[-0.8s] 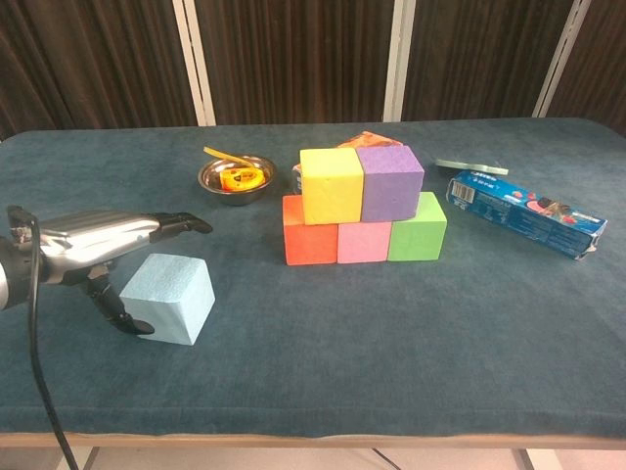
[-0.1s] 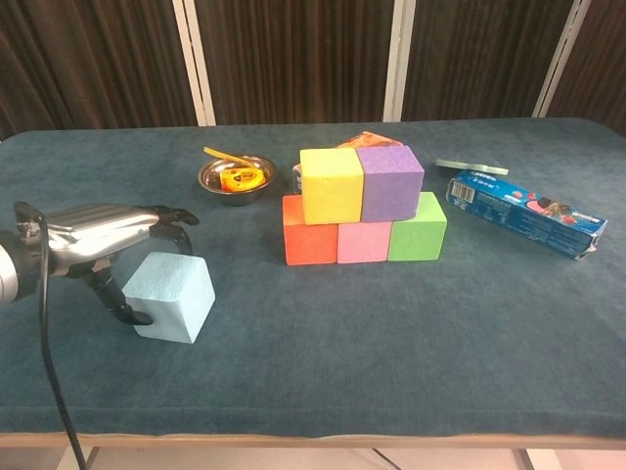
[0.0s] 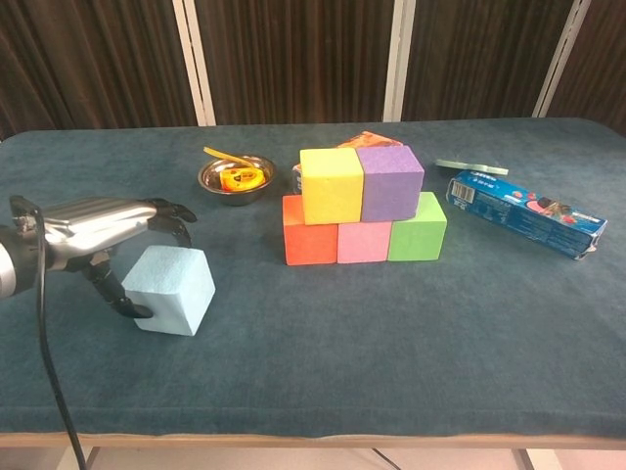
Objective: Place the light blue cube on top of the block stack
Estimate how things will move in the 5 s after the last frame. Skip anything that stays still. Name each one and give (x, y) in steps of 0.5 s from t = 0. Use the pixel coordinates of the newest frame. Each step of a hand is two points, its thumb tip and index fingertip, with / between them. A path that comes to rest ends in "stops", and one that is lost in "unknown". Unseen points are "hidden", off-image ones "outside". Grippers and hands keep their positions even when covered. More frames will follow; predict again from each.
light blue cube: (169, 289) (175, 174) (277, 70) (349, 101) (366, 112) (367, 122) (365, 127) (365, 131) stops
robot hand: (151, 314)/(187, 251) (162, 201)/(183, 127) (273, 89)/(268, 31) (351, 117)/(342, 67) (367, 130)/(359, 78) (369, 138)/(361, 88) (367, 144)/(359, 93) (366, 146)/(362, 94) (368, 144)/(367, 91) (354, 107)/(338, 18) outside

